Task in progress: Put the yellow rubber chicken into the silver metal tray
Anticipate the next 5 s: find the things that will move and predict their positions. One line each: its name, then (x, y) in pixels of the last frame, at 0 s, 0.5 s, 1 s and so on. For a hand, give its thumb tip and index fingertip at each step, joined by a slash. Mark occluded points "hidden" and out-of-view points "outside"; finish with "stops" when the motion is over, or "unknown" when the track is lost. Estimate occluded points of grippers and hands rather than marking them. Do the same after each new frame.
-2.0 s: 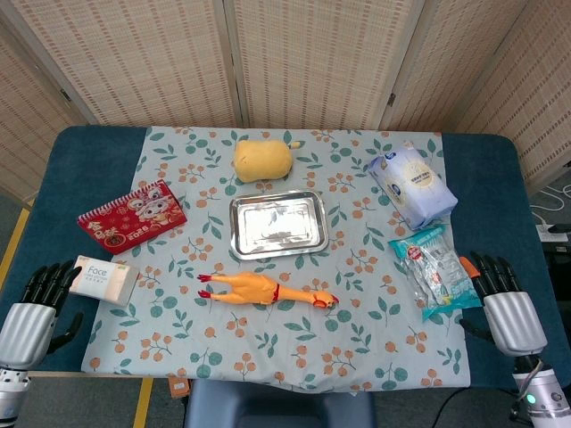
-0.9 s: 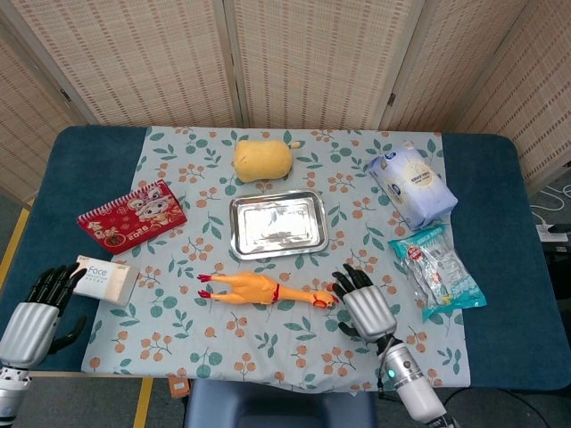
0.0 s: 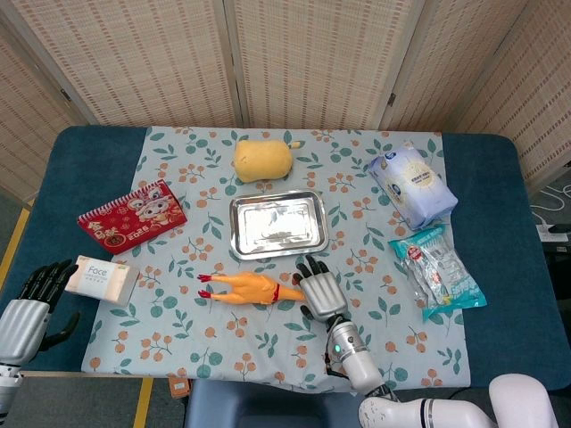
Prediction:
yellow rubber chicken: (264, 291) (264, 291) (260, 295) (251, 290) (236, 288) (220, 289) (218, 290) (216, 286) (218, 292) (220, 292) (226, 288)
left robot hand: (78, 313)/(77, 265) (75, 312)/(74, 264) (77, 313)/(77, 265) (101, 310)/(107, 264) (144, 310)/(161, 265) (188, 307)/(213, 262) (203, 306)/(228, 263) (214, 299)/(235, 267) (219, 299)/(229, 275) (220, 300)/(232, 276) (222, 298)/(244, 255)
right robot hand: (302, 308)/(294, 276) (302, 307)/(296, 284) (299, 307)/(294, 285) (290, 301)/(286, 280) (275, 298)/(272, 278) (260, 299)/(256, 278) (260, 299)/(255, 278) (259, 300)/(254, 278) (260, 300)/(255, 279) stops

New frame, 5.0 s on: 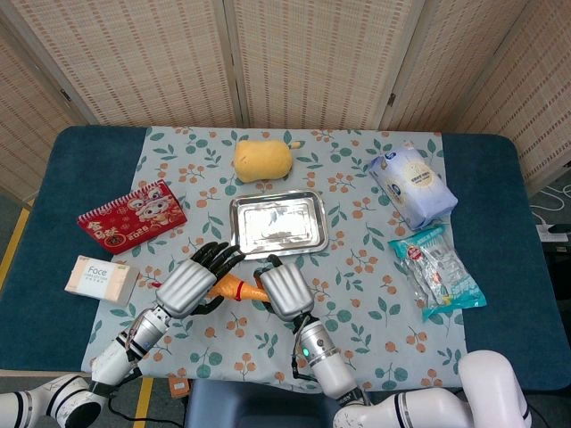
yellow rubber chicken: (226, 288) (227, 287) (228, 284) (236, 286) (243, 286) (246, 285) (257, 274) (274, 253) (284, 234) (282, 227) (284, 221)
left robot hand: (222, 298)/(244, 255) (217, 298)/(239, 256) (212, 292)/(226, 266) (215, 293)/(231, 265) (221, 293)/(242, 252) (222, 303)/(242, 251) (209, 296)/(225, 240) (193, 279)/(203, 225) (192, 276)/(203, 224) (194, 272)/(203, 221) (194, 270)/(202, 220)
right robot hand: (264, 301)/(258, 279) (265, 300)/(259, 277) (267, 299)/(260, 276) (267, 300)/(260, 276) (268, 300)/(260, 276) (272, 297)/(265, 273) (283, 288)/(276, 263) (297, 268)/(292, 244) (304, 250)/(299, 221) (298, 244)/(289, 201) (295, 246)/(283, 195)

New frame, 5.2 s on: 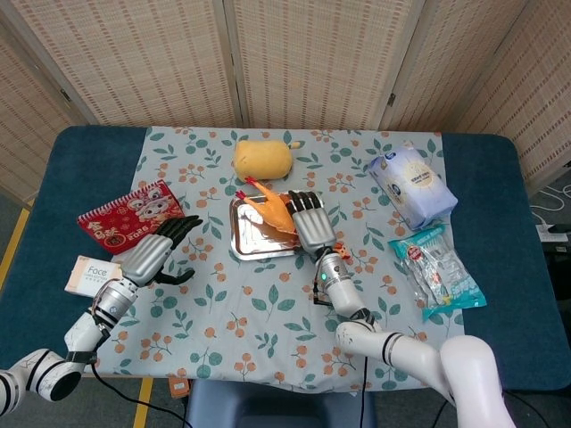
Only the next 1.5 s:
left robot hand: (194, 270)/(202, 221) (162, 280)/(167, 229) (79, 304)/(67, 255) (62, 328)/(52, 279)
right robot hand: (295, 250)/(282, 196) (333, 267)/(321, 206) (437, 302)/(437, 241) (482, 323)/(491, 259)

